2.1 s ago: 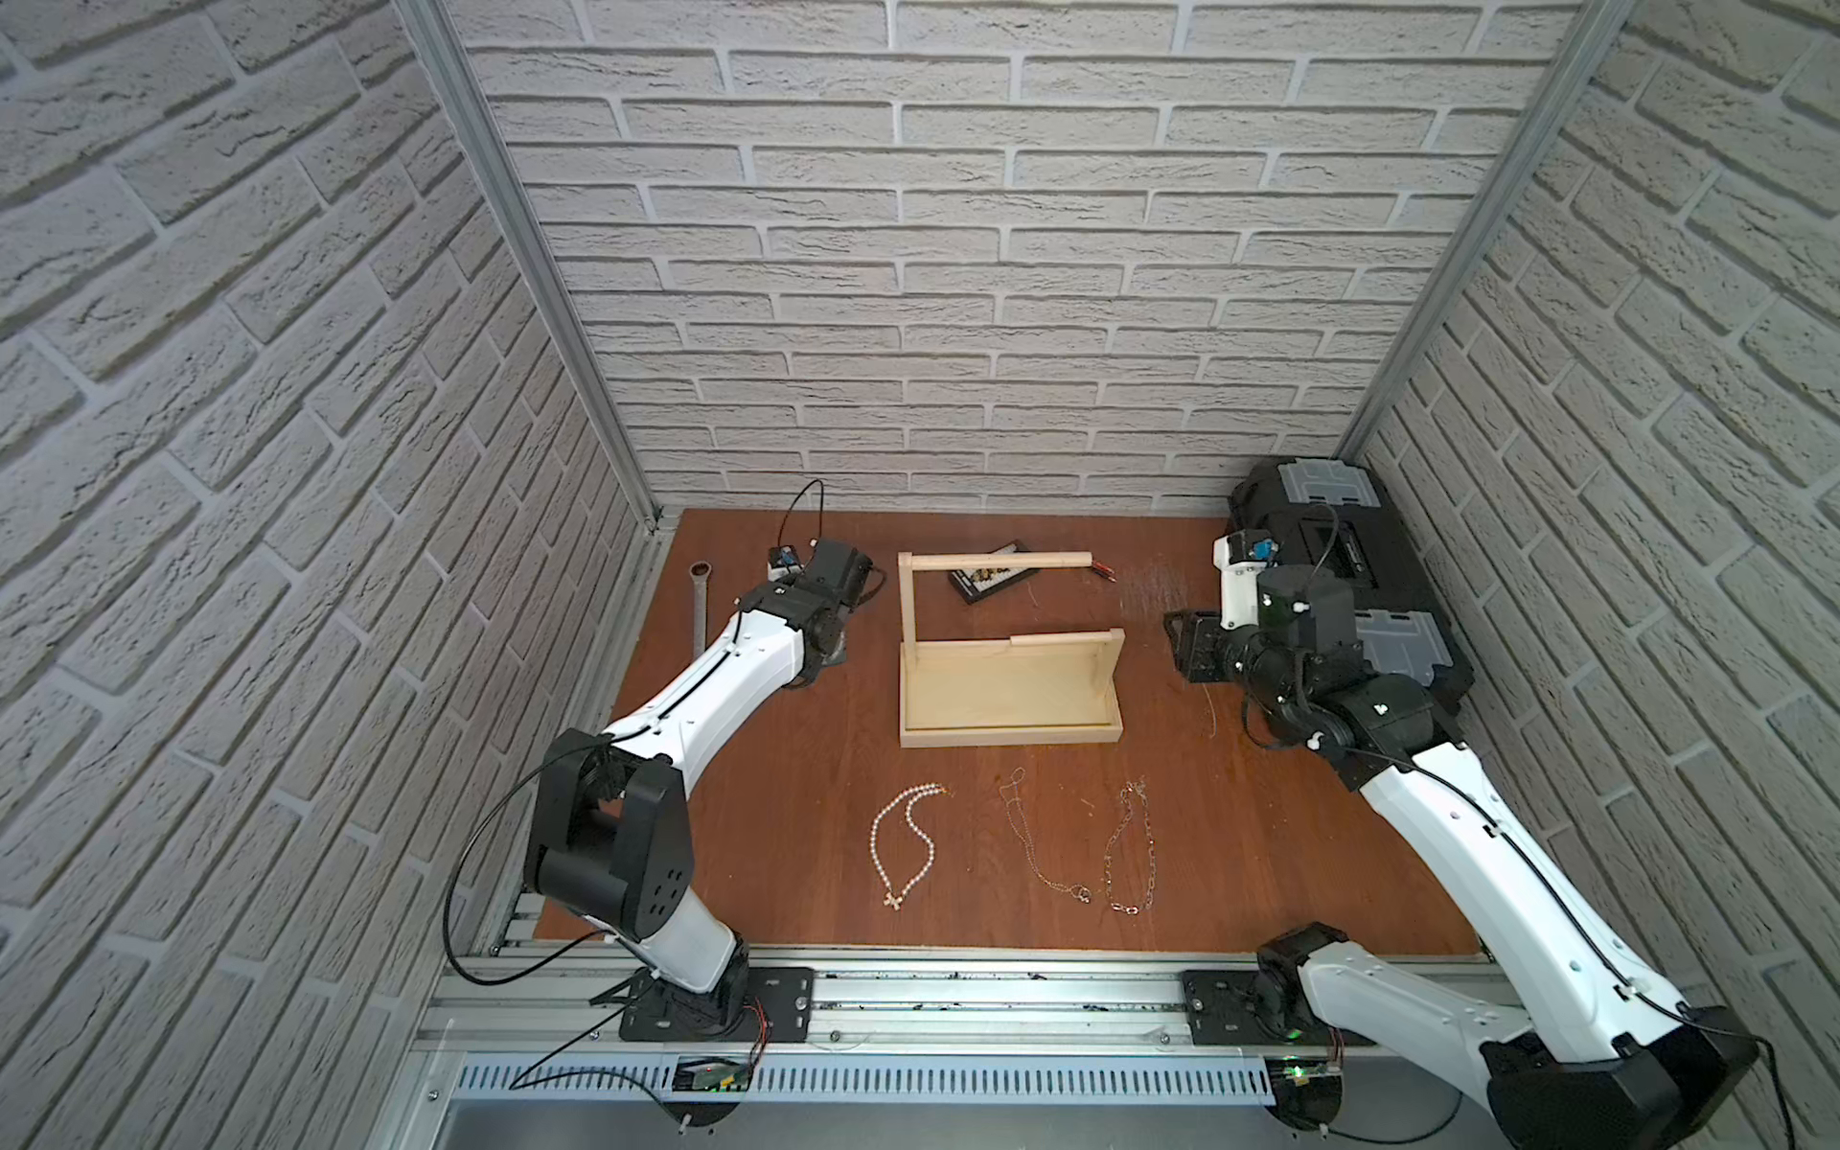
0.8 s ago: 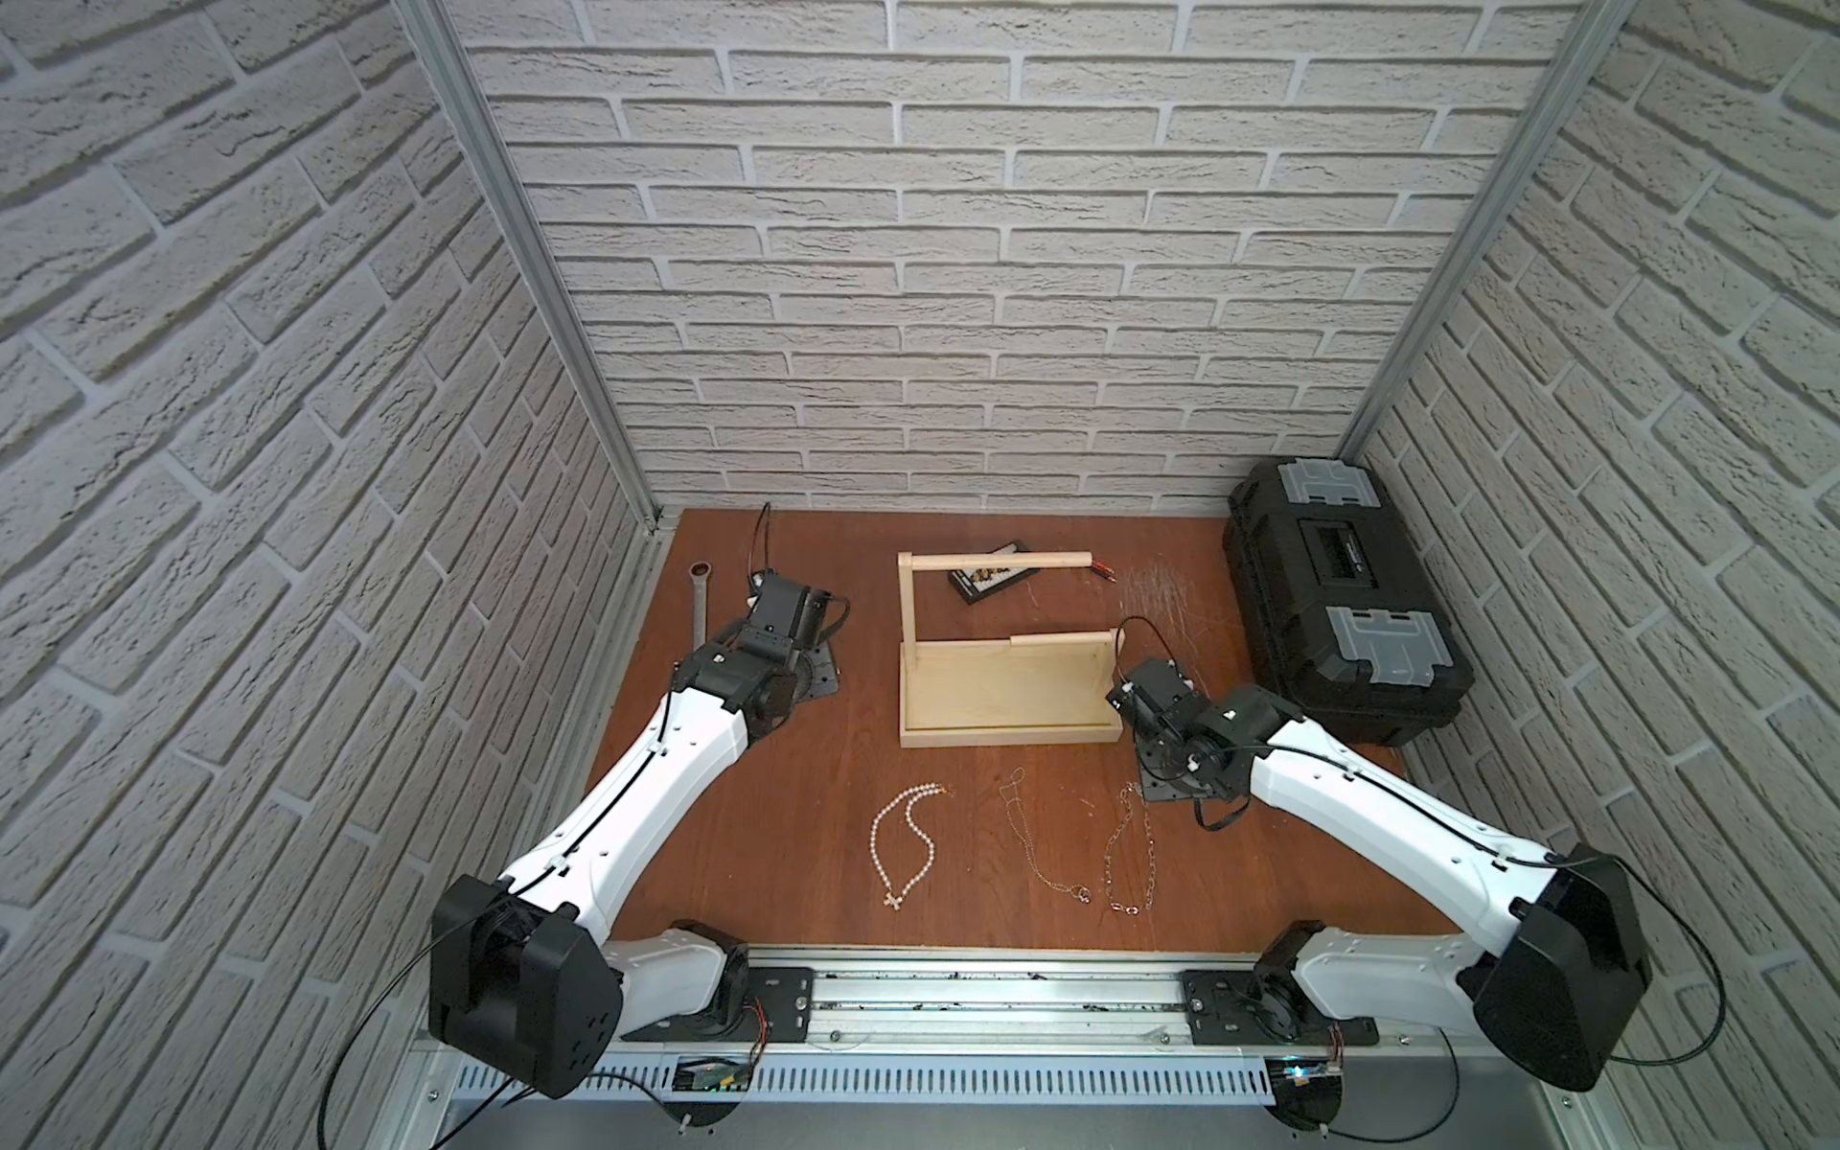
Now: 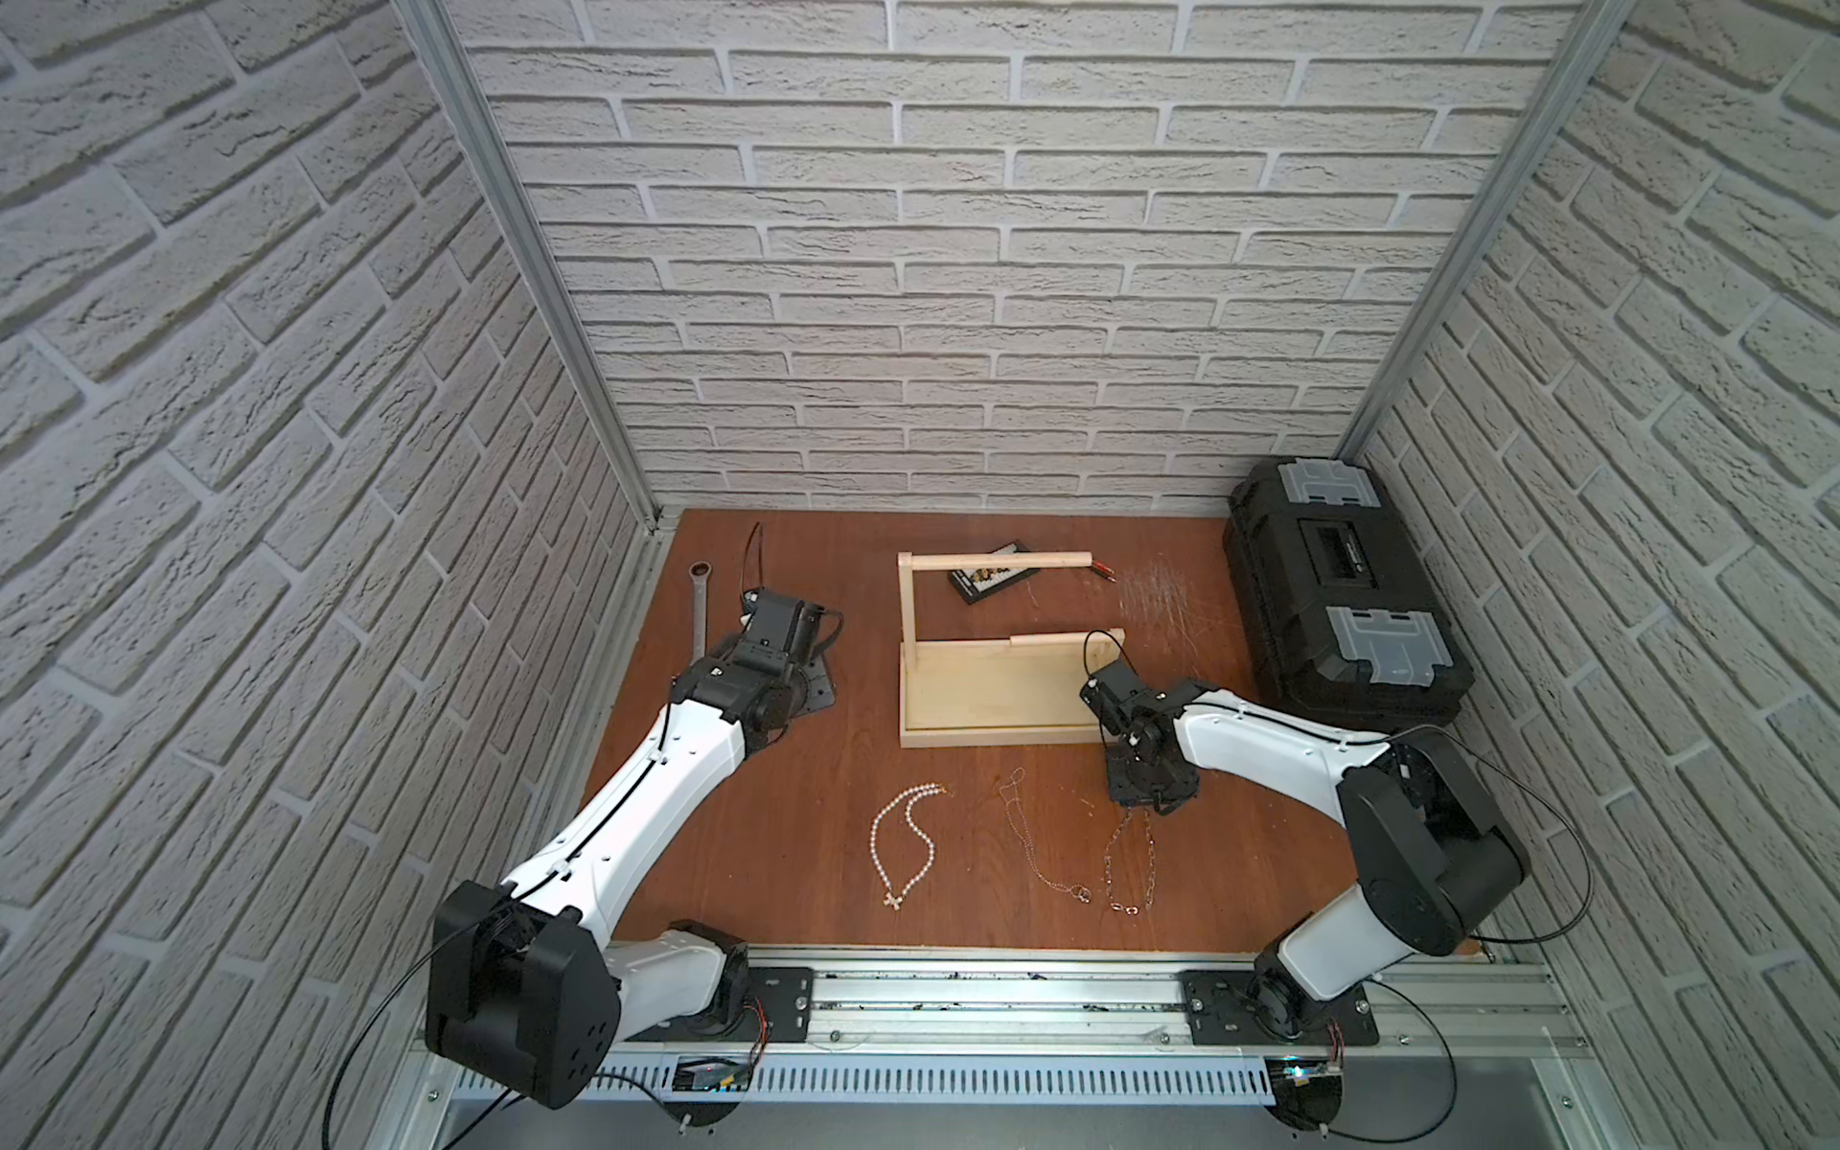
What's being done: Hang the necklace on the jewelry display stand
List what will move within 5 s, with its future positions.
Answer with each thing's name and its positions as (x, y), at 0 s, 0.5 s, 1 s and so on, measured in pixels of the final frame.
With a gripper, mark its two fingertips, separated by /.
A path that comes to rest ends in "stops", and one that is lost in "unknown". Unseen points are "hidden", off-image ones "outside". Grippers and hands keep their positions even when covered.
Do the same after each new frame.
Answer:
beaded chain necklace: (1130, 848) (1130, 848) (1130, 848) (1126, 836) (1109, 752) (1081, 711) (1066, 694) (1047, 681) (1038, 678) stops
robot's left gripper: (775, 692)/(816, 678) (771, 693)/(813, 678) (771, 693)/(812, 677) (779, 687)/(813, 675) (860, 653)/(885, 653) (936, 632)/(967, 642) (997, 625)/(1023, 640) (1019, 634)/(1044, 651) (1033, 633)/(1058, 652) (1051, 630)/(1064, 641) (1053, 630)/(1054, 631)
robot's right gripper: (1131, 796)/(1156, 794) (1131, 791)/(1146, 791) (1134, 793)/(1134, 793) (1132, 759)/(1132, 759) (1119, 711)/(1119, 711) (1095, 672)/(1095, 672) (1067, 646)/(1067, 646) (1055, 630)/(1055, 630) (1048, 623)/(1048, 623) stops

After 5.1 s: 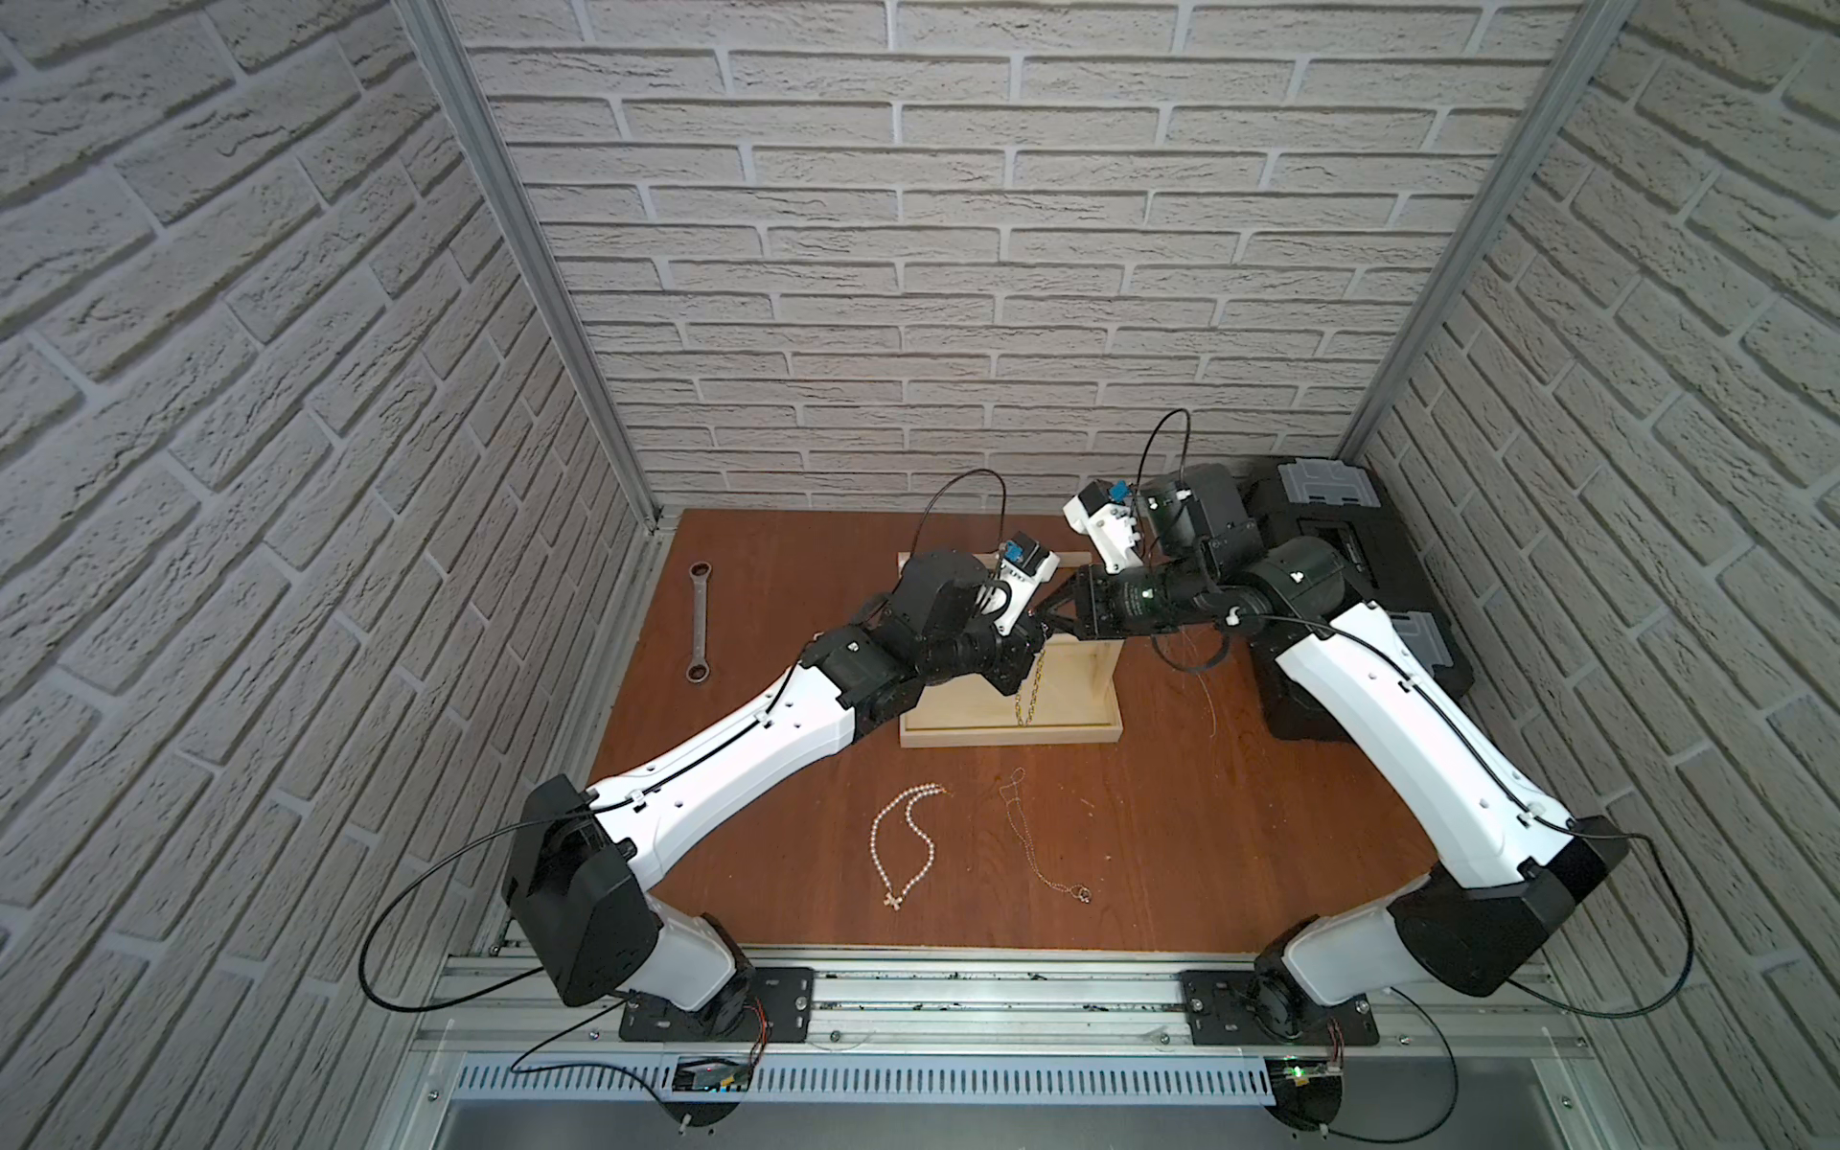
beaded chain necklace: (1032, 673) (1024, 667) (1019, 641) (1009, 624) (1012, 608) (1015, 598) (1015, 599) (1018, 589) (1027, 594) (1034, 595) (1043, 580)
robot's left gripper: (1051, 631)/(1052, 632) (1041, 607)/(1042, 608) (1043, 586)/(1044, 586) (1043, 568)/(1044, 568) (1025, 546)/(1026, 547) (1035, 536)/(1035, 537) (1036, 542)/(1036, 542) (1040, 540)/(1041, 540) (1046, 532)/(1047, 532) (1053, 535)/(1054, 535) (1068, 521)/(1069, 522)
robot's right gripper: (1036, 615)/(1041, 616) (1046, 643)/(1069, 641) (1035, 645)/(1056, 643) (1007, 609)/(1025, 608) (1007, 578)/(1015, 577) (1005, 572)/(1017, 571) (1023, 569)/(1038, 567) (1018, 569)/(1034, 568) (1027, 556)/(1042, 554) (1044, 551)/(1047, 550) (1063, 535)/(1065, 535)

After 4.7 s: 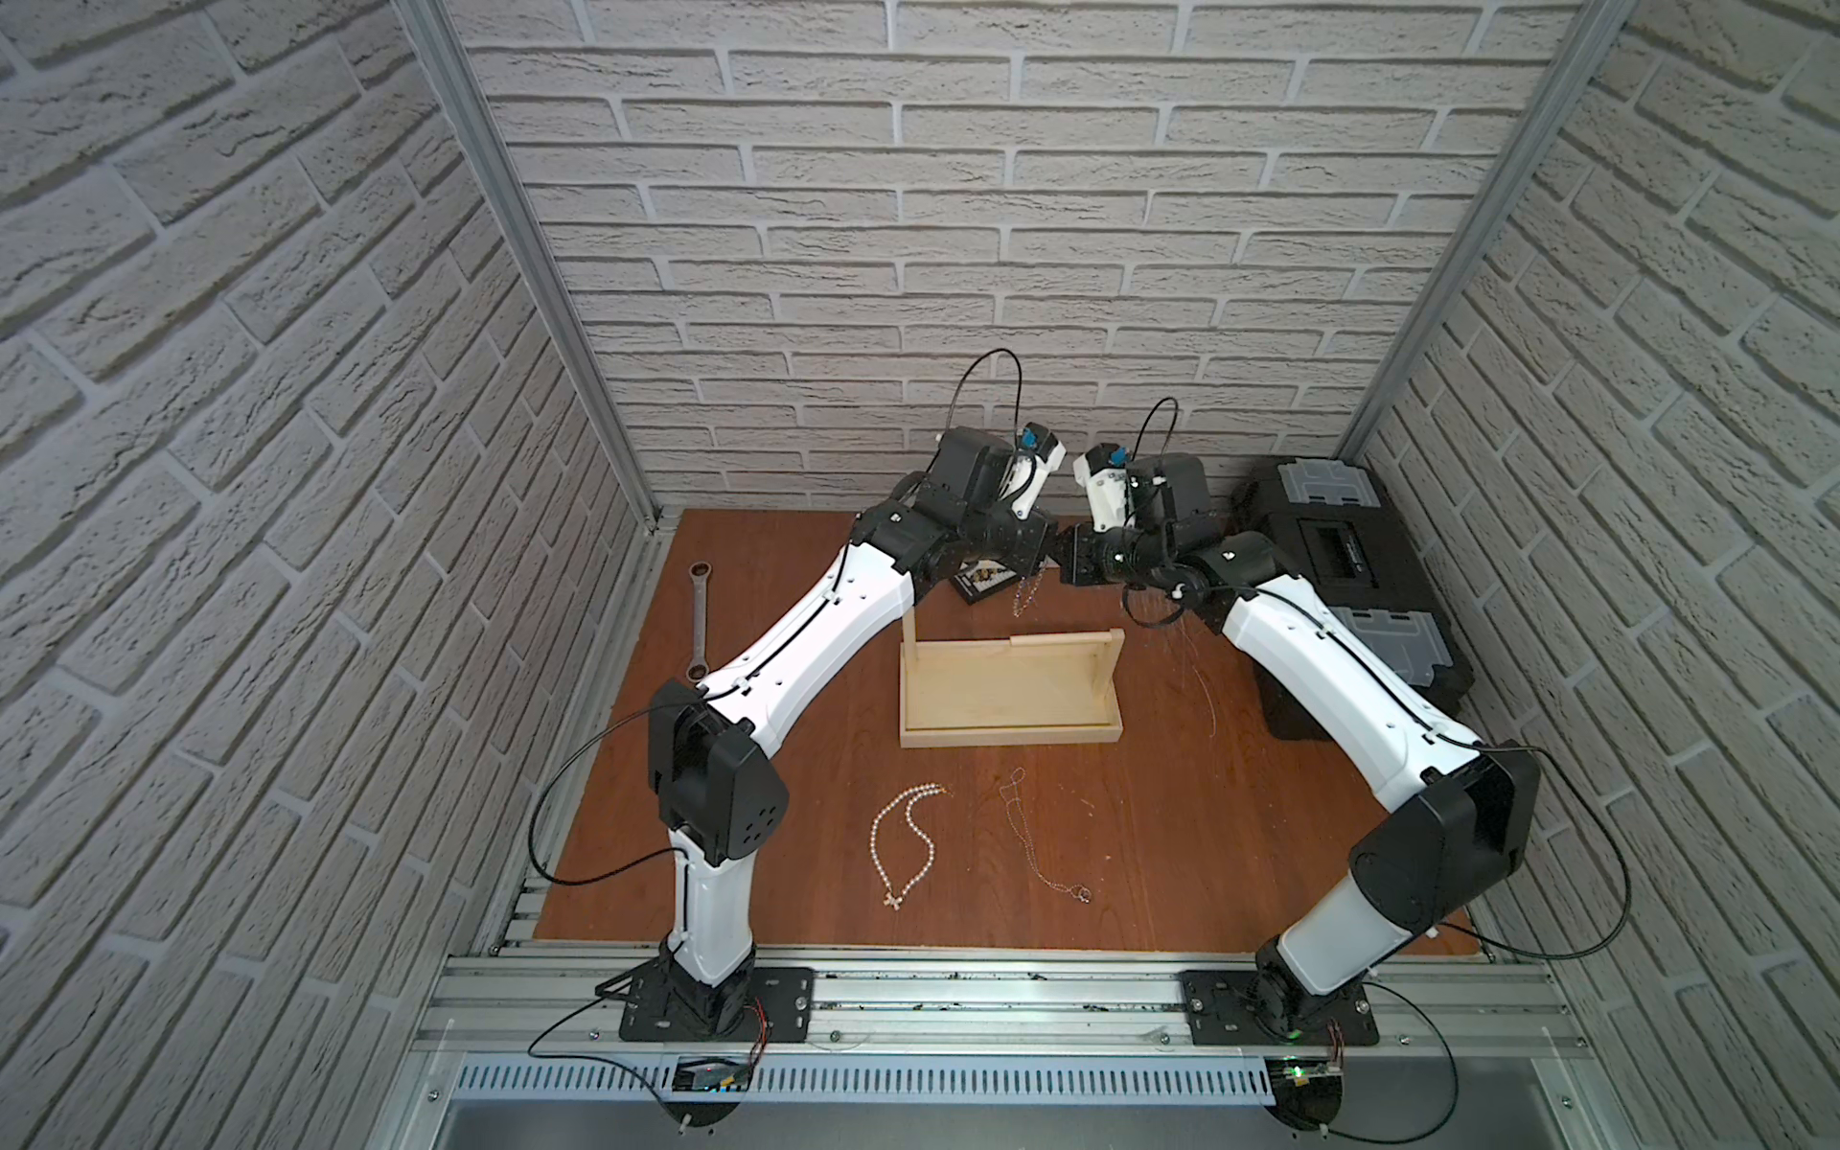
beaded chain necklace: (1029, 586) (1055, 575) (1084, 584) (1058, 574) (1004, 578) (965, 595) (937, 604) stops
robot's left gripper: (1056, 532)/(1057, 532) (1077, 525)/(1078, 525) (1091, 541)/(1091, 541) (1069, 536)/(1070, 537) (1018, 537)/(1019, 537) (969, 560)/(970, 561) (953, 577)/(954, 577) (942, 573)/(943, 573) (942, 576)/(944, 576) (930, 568)/(971, 569) (929, 555)/(976, 556)
robot's right gripper: (1049, 547)/(1051, 547) (1076, 532)/(1078, 532) (1103, 528)/(1106, 528) (1073, 516)/(1075, 516) (1010, 519)/(1012, 518) (956, 543)/(959, 541) (935, 550)/(941, 548) (932, 554)/(953, 542) (944, 567)/(973, 552) (967, 557)/(996, 542) (1003, 557)/(1030, 545)

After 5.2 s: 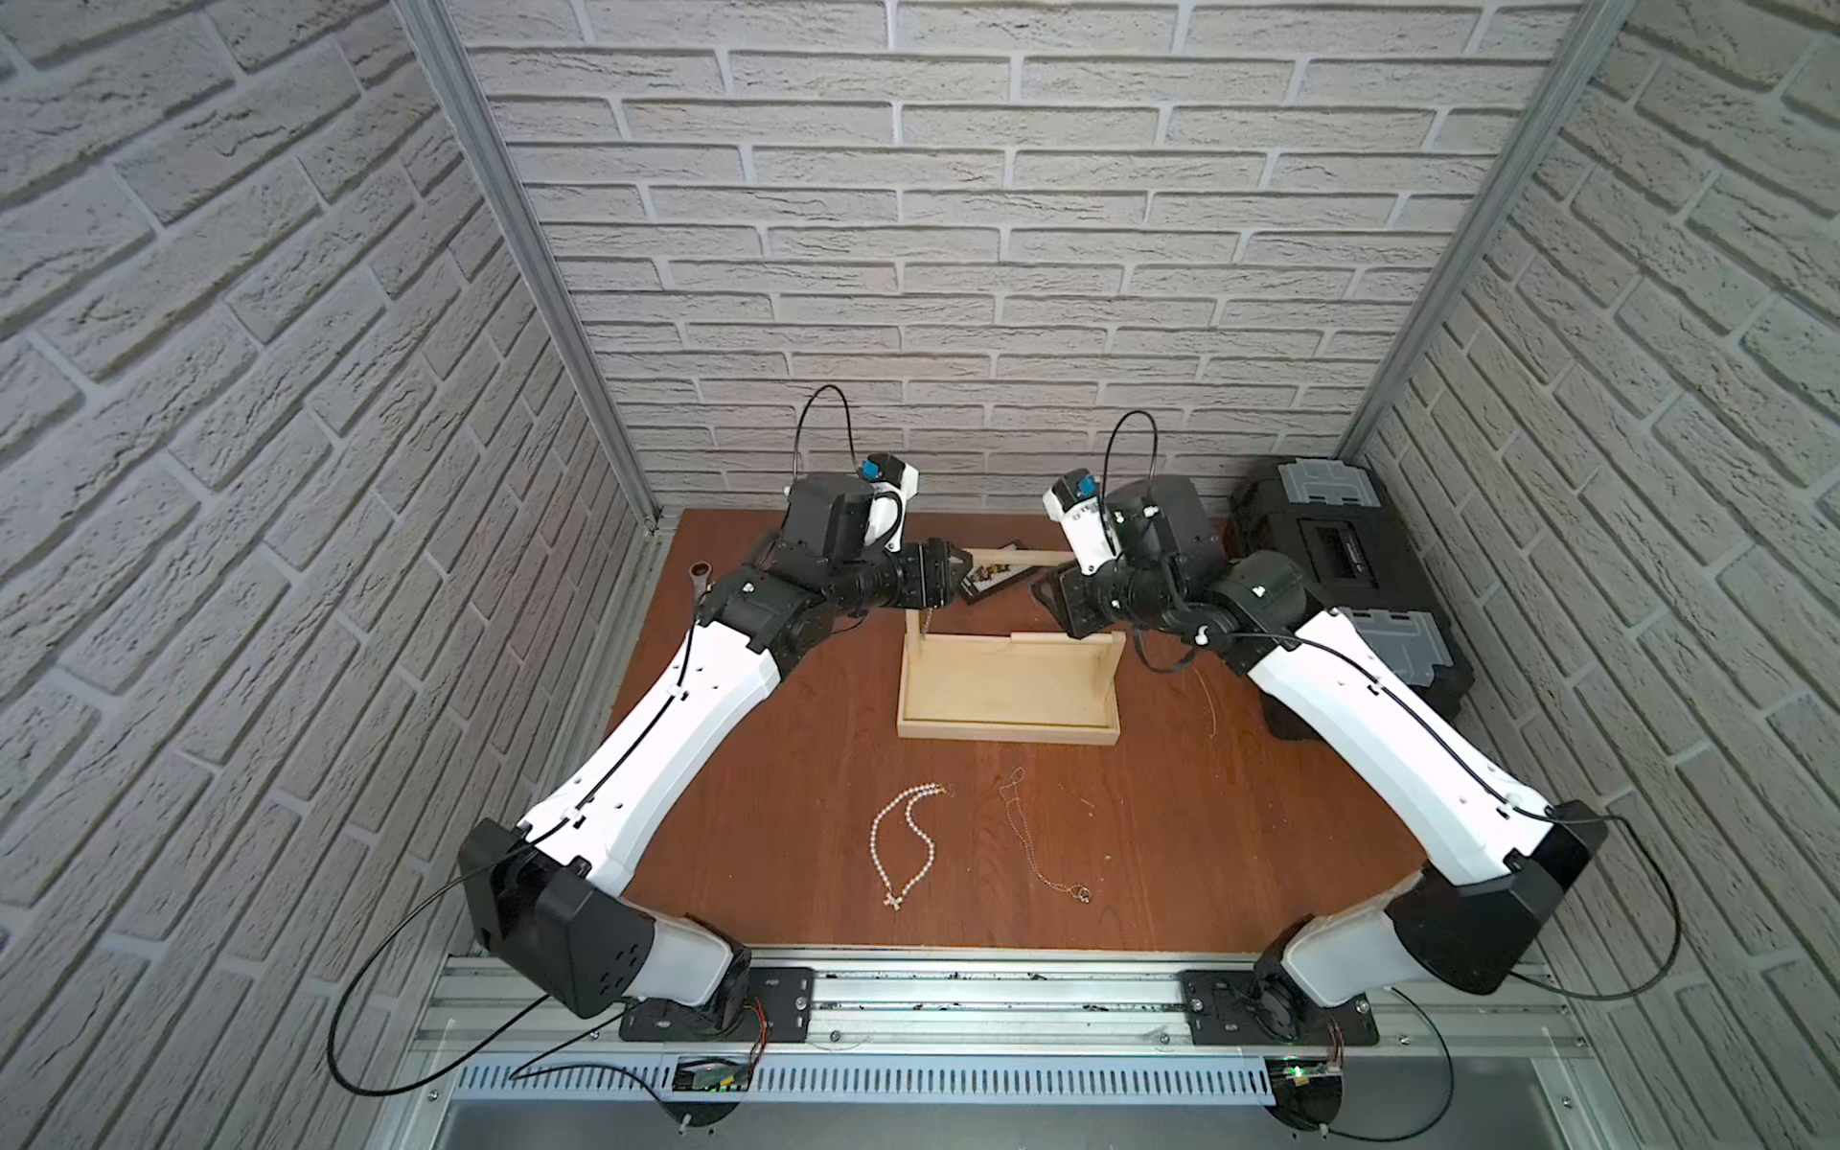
thin gold pendant necklace: (1038, 845) (1038, 845) (1038, 845) (1038, 845) (1038, 845) (1038, 845) (1038, 845) (1036, 830) (1024, 794) (1003, 746) (1003, 722)
robot's left gripper: (923, 562)/(970, 563) (916, 676)/(944, 679) (892, 694)/(922, 696) (880, 695)/(910, 695) (878, 693)/(908, 693) (877, 695)/(907, 695) (873, 695)/(903, 695) (872, 695)/(902, 694) (905, 704)/(934, 706) (941, 700)/(969, 707) (957, 697)/(985, 707)
robot's right gripper: (1033, 590)/(1059, 579) (1051, 751)/(1075, 741) (1011, 804)/(1036, 795) (1003, 796)/(1024, 789) (1012, 792)/(1022, 789) (1014, 795)/(1020, 793) (1014, 793)/(1014, 793) (1012, 760)/(1012, 760) (1015, 721)/(1016, 721) (1017, 709)/(1017, 709) (1016, 676)/(1017, 676)

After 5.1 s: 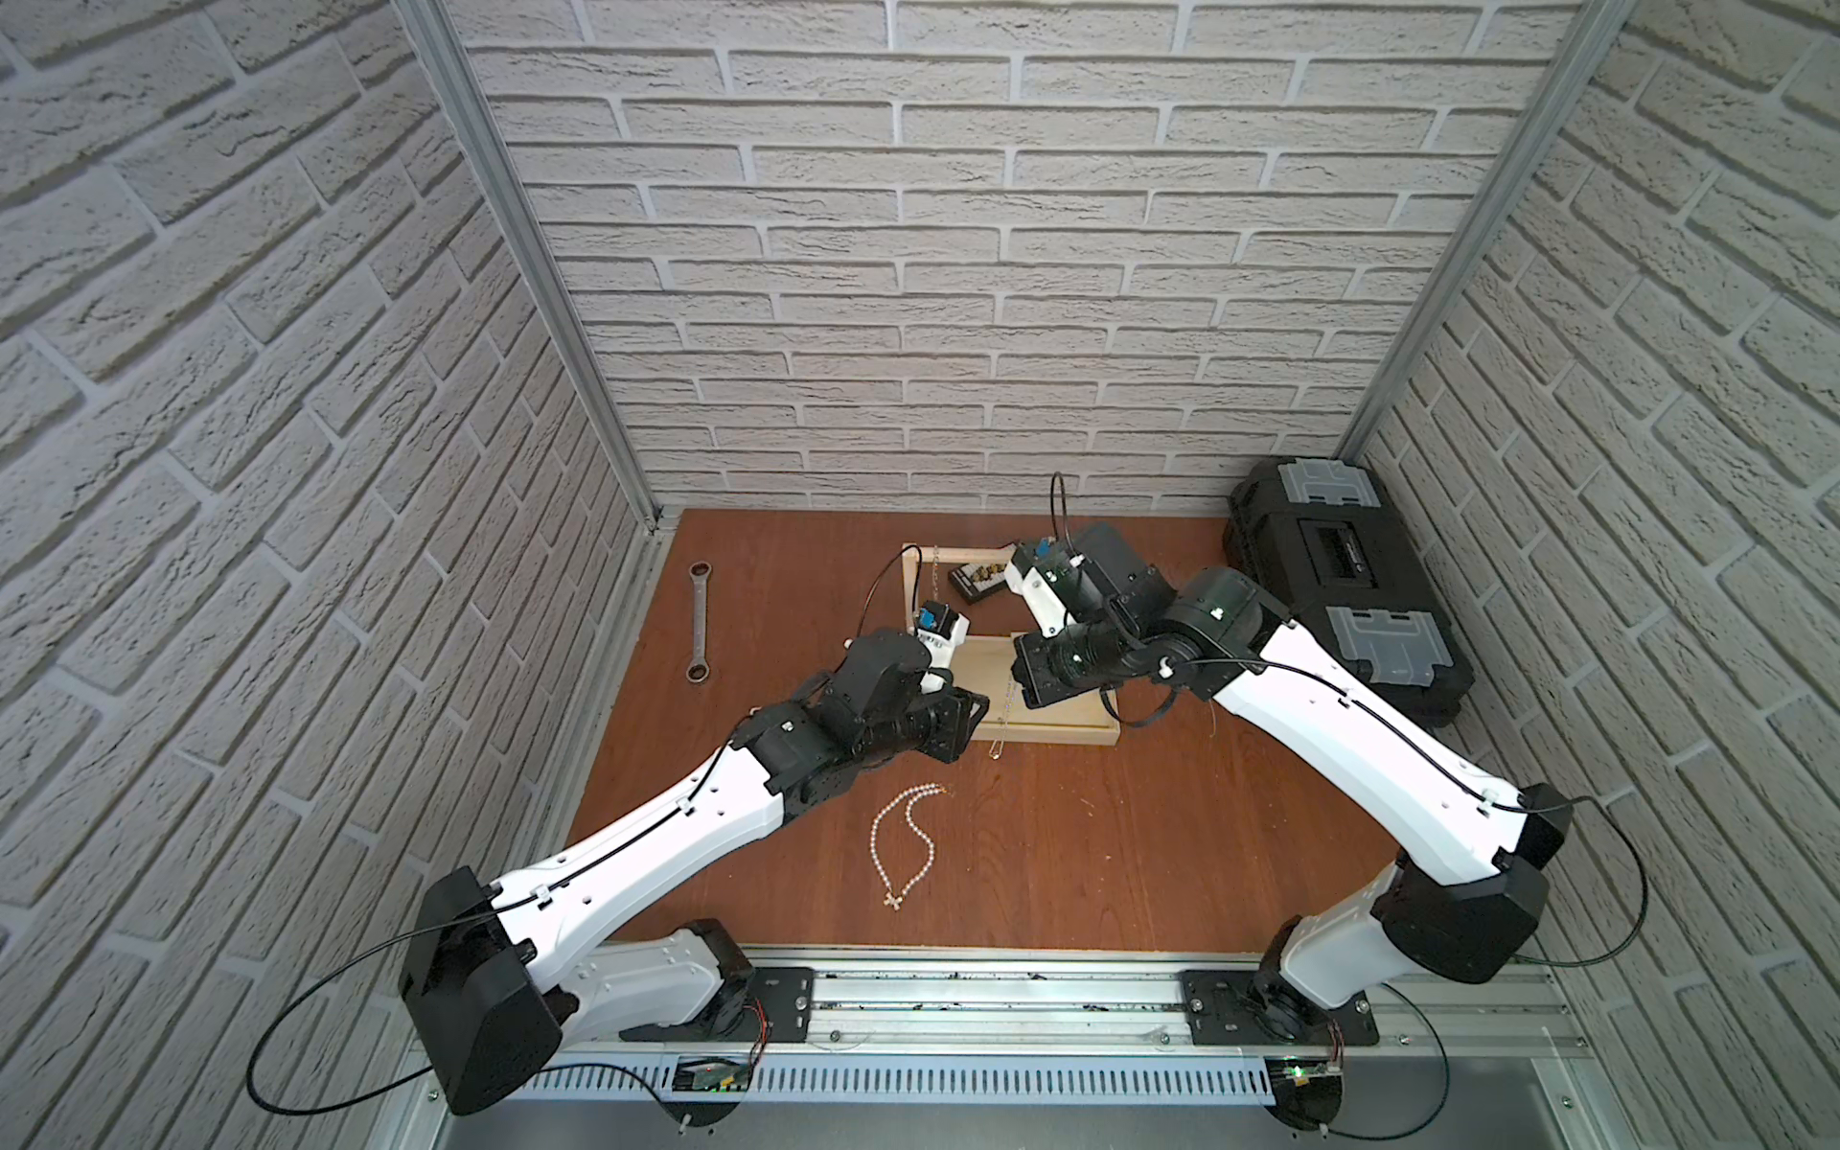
thin gold pendant necklace: (1003, 719) (1006, 727) (1001, 711) (1003, 715) (1003, 705) (1003, 694) (1009, 669) (1013, 649) stops
robot's left gripper: (959, 696)/(986, 707) (972, 677)/(998, 689) (982, 675)/(1009, 688) (996, 666)/(1022, 679) (1013, 667)/(1013, 668) (1023, 631)/(1023, 631) (1026, 605)/(1027, 605) (1030, 588)/(1031, 588) stops
robot's right gripper: (1016, 674)/(1016, 674) (1014, 668)/(1015, 668) (1013, 662)/(1014, 662) (1011, 655)/(1012, 655) (1027, 641)/(1029, 640) (1027, 657)/(1040, 653) (1045, 623)/(1072, 616) (1029, 608)/(1054, 600) (1024, 603)/(1048, 596) stops

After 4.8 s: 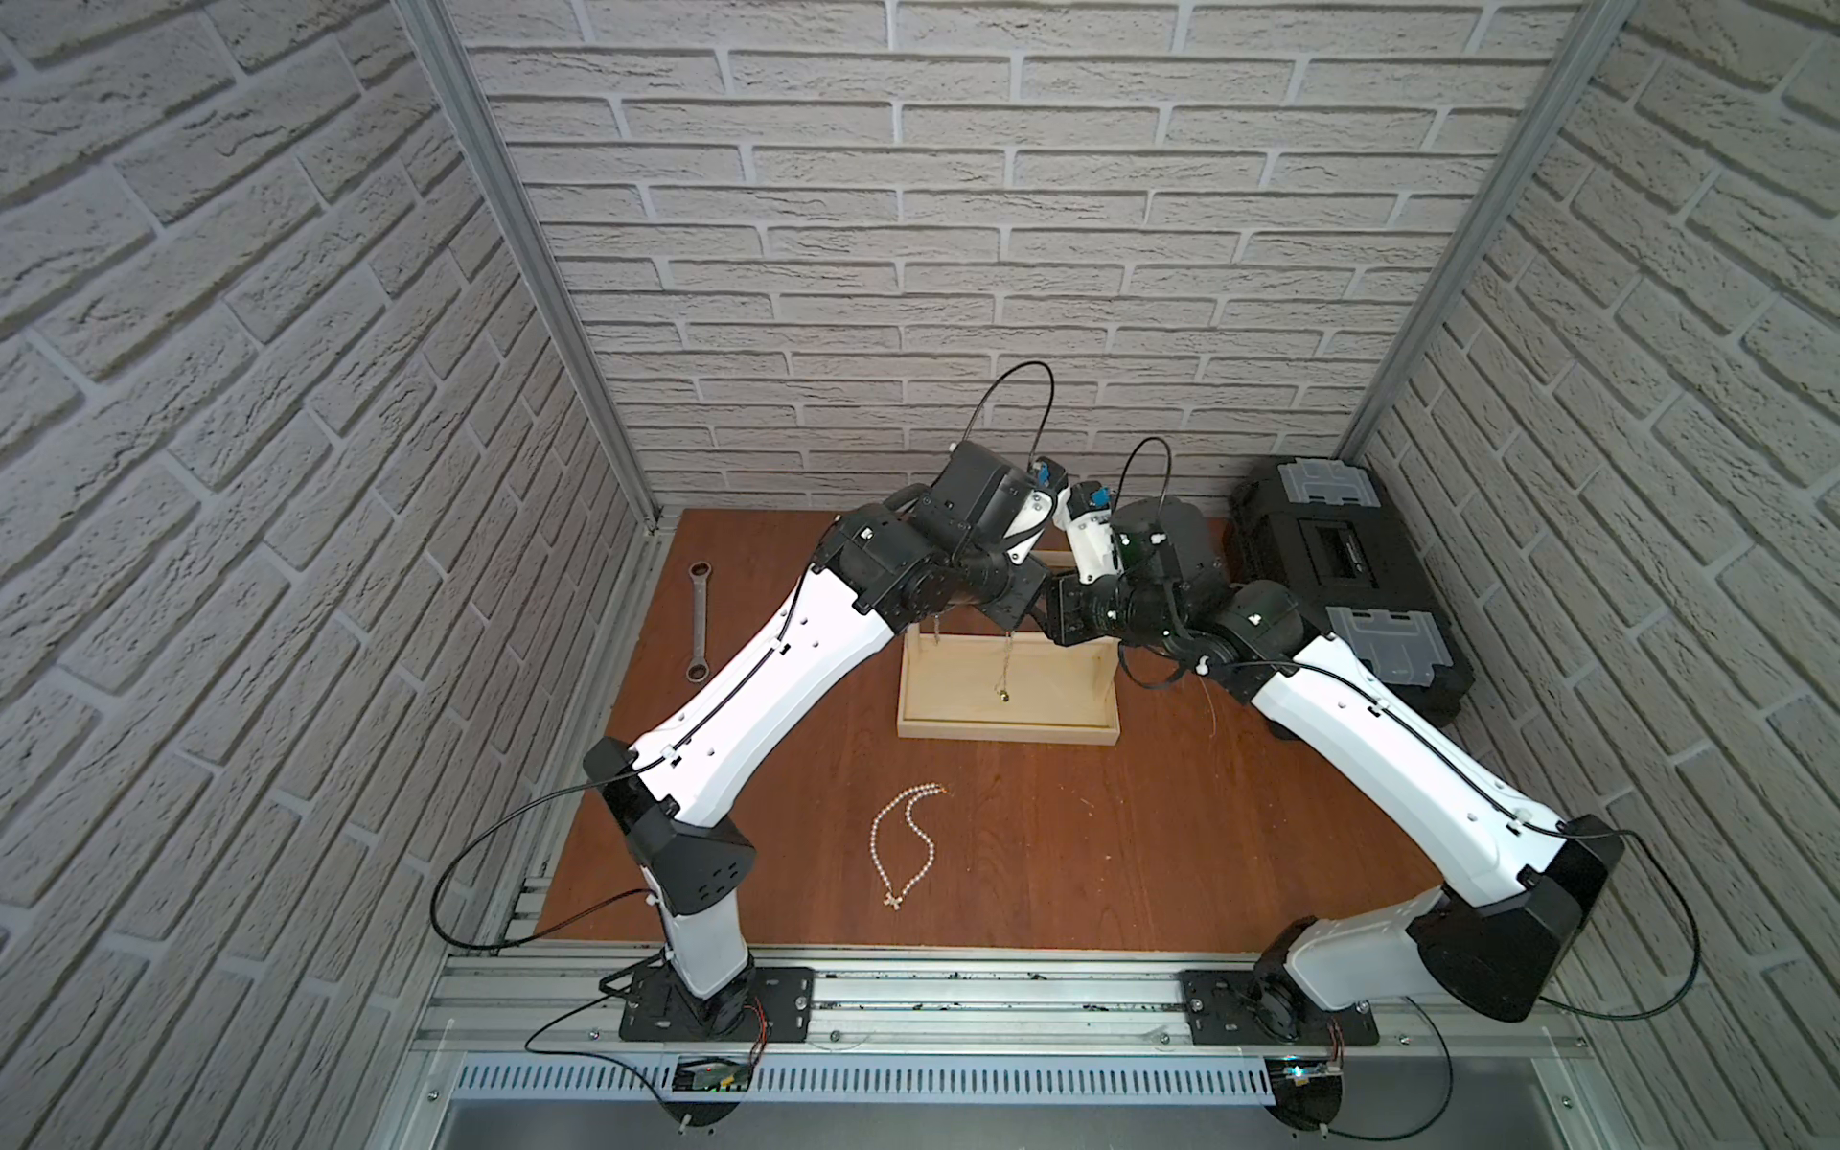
thin gold pendant necklace: (1012, 647) (1009, 632) (1018, 631) (1024, 619) (1034, 602) (1046, 590) (1060, 581) (1076, 580) (1056, 574) (1019, 581) (989, 593)
robot's left gripper: (1028, 578)/(1029, 579) (1029, 578)/(1029, 578) (1031, 566)/(1031, 566) (1026, 565)/(1026, 565) (1032, 550)/(1033, 550) (1058, 528)/(1058, 528) (1075, 530)/(1075, 530) (1085, 529)/(1085, 529) (1059, 533)/(1059, 533) (1012, 539)/(1013, 539) (1000, 560)/(1001, 560)
robot's right gripper: (1016, 597)/(1038, 592) (1013, 597)/(1033, 593) (1019, 581)/(1023, 580) (1032, 563)/(1033, 562) (1059, 537)/(1062, 537) (1080, 510)/(1083, 510) (1105, 507)/(1107, 507) (1104, 512)/(1106, 512) (1072, 501)/(1074, 500) (997, 514)/(999, 514) (985, 528)/(987, 528)

